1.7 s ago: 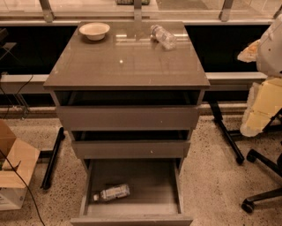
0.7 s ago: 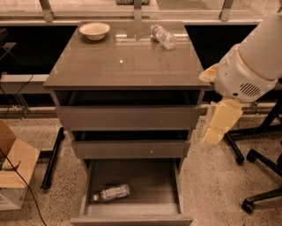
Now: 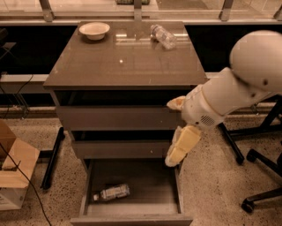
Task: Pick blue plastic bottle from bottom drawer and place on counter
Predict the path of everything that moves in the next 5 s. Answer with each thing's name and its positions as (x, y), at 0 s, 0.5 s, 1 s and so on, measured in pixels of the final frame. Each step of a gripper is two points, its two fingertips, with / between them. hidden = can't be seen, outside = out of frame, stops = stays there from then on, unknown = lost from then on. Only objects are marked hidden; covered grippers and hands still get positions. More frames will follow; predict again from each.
robot gripper: (167, 105)/(170, 164) (160, 115)/(161, 167) (149, 124)/(148, 172) (136, 132)/(133, 177) (123, 141)/(118, 182) (118, 149)/(112, 186) (114, 156)/(105, 189) (110, 164)/(98, 194) (110, 172)/(98, 200) (114, 179)/(102, 204) (116, 183)/(105, 207)

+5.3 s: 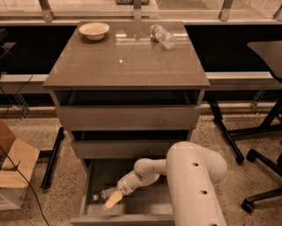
blue-labeled plastic bottle with white cap: (112, 193) (112, 193) (112, 192) (111, 189) (109, 187) (107, 188) (107, 187) (107, 187) (109, 187) (108, 189) (108, 190)
robot gripper: (117, 185)/(105, 208) (119, 186)/(106, 208) (120, 184)/(107, 207) (120, 183)/(108, 206) (119, 183)/(107, 207) (119, 183)/(106, 207) (118, 184)/(104, 207) (115, 183)/(101, 204) (110, 179)/(99, 200) (109, 181)/(99, 197) (108, 182)/(100, 195)

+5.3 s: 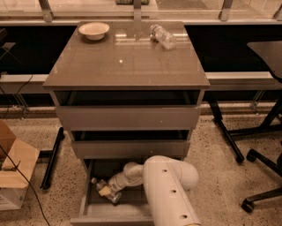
blue-labeled plastic bottle with white cap: (107, 191) (114, 191) (124, 189) (127, 189) (128, 181) (137, 150) (140, 134) (137, 118) (131, 86) (128, 71) (126, 55)
robot gripper: (107, 183)/(100, 194) (114, 183)/(107, 193) (125, 180)/(118, 192) (127, 178)/(120, 193) (126, 169)/(120, 189) (136, 137)/(131, 160) (139, 121)/(135, 146) (136, 105)/(133, 130) (128, 72)/(129, 99) (124, 56)/(126, 83) (121, 41)/(124, 67)

